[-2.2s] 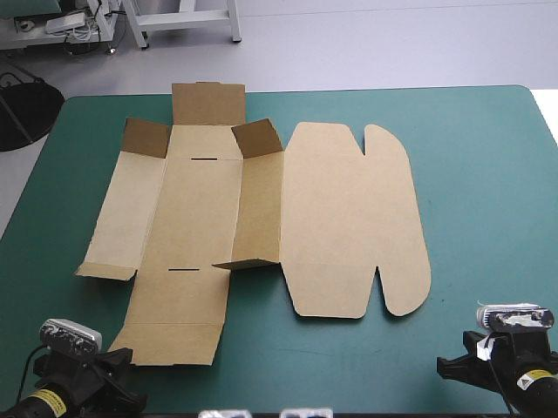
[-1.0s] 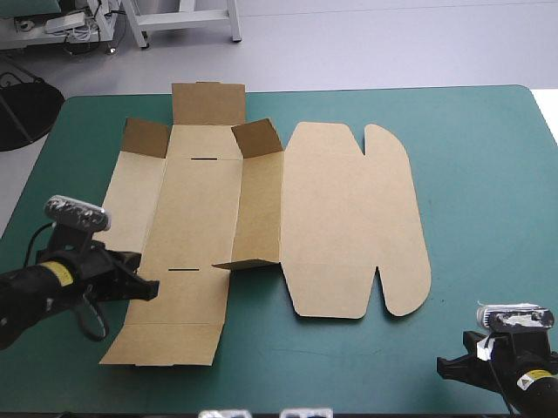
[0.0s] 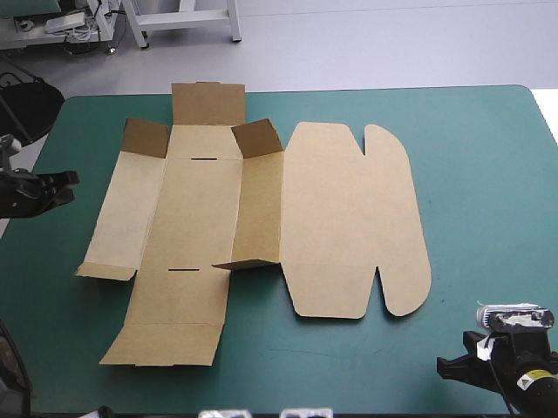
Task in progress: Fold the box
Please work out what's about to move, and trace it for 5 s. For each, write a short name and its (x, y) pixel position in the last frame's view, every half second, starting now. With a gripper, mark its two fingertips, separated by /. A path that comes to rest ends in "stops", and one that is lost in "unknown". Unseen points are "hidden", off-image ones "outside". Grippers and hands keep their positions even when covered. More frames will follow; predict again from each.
brown cardboard box: (255, 225) (255, 225) (255, 225) (255, 225) (255, 225) (255, 225) (253, 226) (250, 229) (248, 226) (260, 214) (291, 249)
left gripper: (72, 192)/(74, 198) (69, 218)/(70, 224) (94, 219)/(93, 225) (112, 222)/(107, 234) (125, 218)/(117, 238) (130, 217)/(126, 229) (131, 214)/(129, 219) (131, 208)/(128, 213) (132, 195)/(129, 199) (155, 152)/(151, 155) (220, 129)/(218, 126)

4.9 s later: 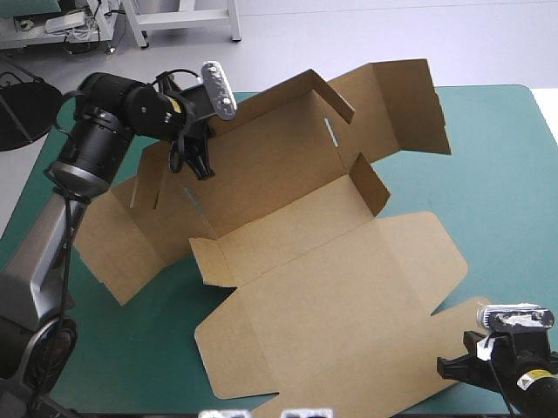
brown cardboard box: (287, 248) (316, 257) (332, 273) (320, 285) (326, 292) (328, 293) (328, 293) (323, 296) stops
left gripper: (214, 132)/(211, 129) (252, 126)/(251, 121) (279, 144)/(279, 139) (279, 172)/(279, 167) (286, 187)/(286, 182) (288, 191)/(288, 185) (288, 191)/(288, 185) (288, 191)/(288, 185) (289, 189)/(289, 184) stops
right gripper: (465, 338)/(467, 333) (465, 338)/(467, 333) (465, 338)/(467, 333) (468, 329)/(470, 323) (476, 304)/(478, 298) (461, 253)/(463, 247) (439, 193)/(441, 188) (430, 201)/(431, 196) (422, 224)/(423, 218) (412, 238)/(413, 231) (411, 243)/(412, 237)

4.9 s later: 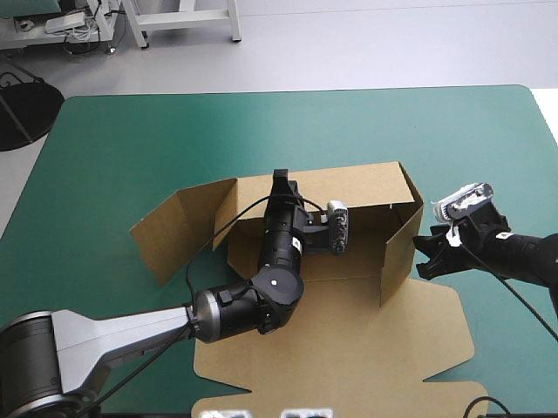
brown cardboard box: (318, 295) (317, 295) (318, 294) (319, 292) (319, 291) (320, 289) (322, 287) (323, 286) (323, 284) (329, 274) (318, 267)
left gripper: (290, 186)/(290, 181) (290, 186)/(290, 181) (292, 186)/(292, 181) (293, 185)/(293, 180) (294, 187)/(295, 178) (296, 198)/(305, 175) (311, 209)/(328, 199) (309, 214)/(332, 205) (199, 109)/(226, 77) (87, 96)/(113, 84) (61, 112)/(80, 110)
right gripper: (413, 244)/(414, 238) (394, 236)/(395, 230) (394, 230)/(397, 225) (394, 223)/(401, 219) (395, 217)/(404, 215) (398, 215)/(407, 213) (402, 213)/(410, 212) (404, 212)/(412, 211) (406, 207)/(415, 207) (412, 189)/(419, 188) (395, 179)/(402, 178)

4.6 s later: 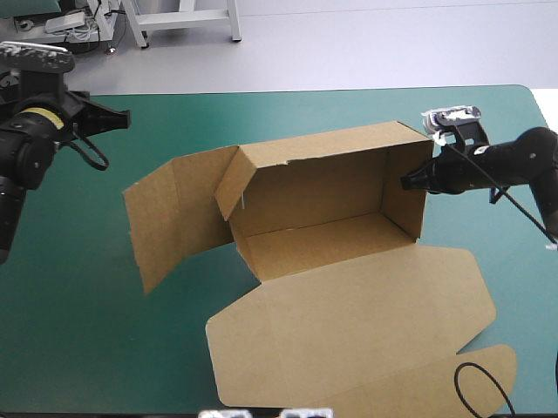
brown cardboard box: (330, 271) (315, 266) (299, 261) (291, 255) (284, 250) (284, 250) (284, 248) (304, 235) (316, 187) (310, 184) (307, 203)
left gripper: (61, 98)/(86, 94) (61, 116)/(78, 114) (61, 133)/(69, 134) (61, 138)/(67, 140) (61, 139)/(67, 141) (61, 142)/(67, 144) (61, 144)/(67, 145) (68, 146)/(73, 149) (104, 139)/(107, 143) (157, 123)/(157, 128) (180, 118)/(180, 123)
right gripper: (413, 184)/(420, 183) (389, 177)/(396, 176) (365, 170)/(372, 169) (366, 141)/(375, 141) (374, 106)/(386, 108) (366, 134)/(383, 134) (351, 173)/(377, 171) (373, 156)/(382, 154) (413, 105)/(422, 104) (412, 98)/(422, 98) (388, 114)/(398, 114)

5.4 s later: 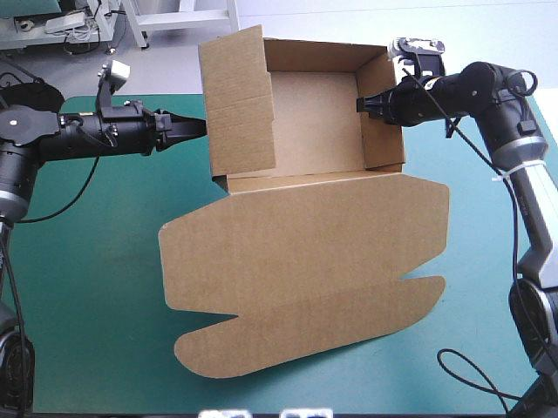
brown cardboard box: (305, 211) (298, 221) (297, 223) (285, 228) (265, 234) (245, 235) (269, 253) (292, 287) (289, 302) (289, 304) (292, 299)
left gripper: (209, 125)/(209, 131) (211, 133)/(211, 139) (211, 138)/(211, 144) (212, 142)/(212, 149) (194, 154)/(193, 161) (171, 154)/(169, 161) (187, 173)/(184, 178) (214, 210)/(211, 213) (219, 223)/(215, 226) (228, 222)/(225, 226) (245, 222)/(242, 226)
right gripper: (371, 115)/(380, 115) (356, 122)/(366, 123) (349, 124)/(359, 125) (336, 132)/(345, 133) (317, 137)/(326, 138) (306, 142)/(315, 143) (333, 160)/(341, 161) (354, 195)/(361, 194) (350, 219)/(359, 217) (343, 227)/(360, 223) (345, 220)/(362, 217)

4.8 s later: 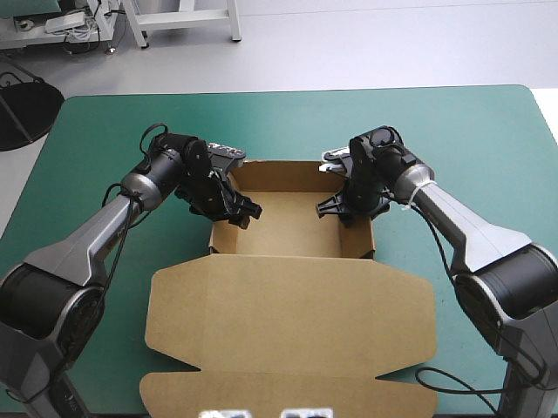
brown cardboard box: (292, 300) (293, 297) (292, 293) (292, 293) (292, 293) (292, 292) (299, 291) (342, 287) (423, 277) (490, 268) (497, 266)
left gripper: (248, 224)/(244, 228) (241, 218)/(238, 222) (236, 205)/(232, 209) (210, 149)/(206, 152) (154, 105)/(150, 108) (123, 165)/(119, 170) (111, 280)/(109, 284) (104, 328)/(101, 333) stops
right gripper: (346, 226)/(364, 222) (342, 210)/(358, 207) (338, 195)/(354, 192) (343, 154)/(354, 153) (345, 142)/(359, 141) (348, 180)/(373, 177) (348, 202)/(367, 199) (374, 193)/(382, 191) outside outside outside

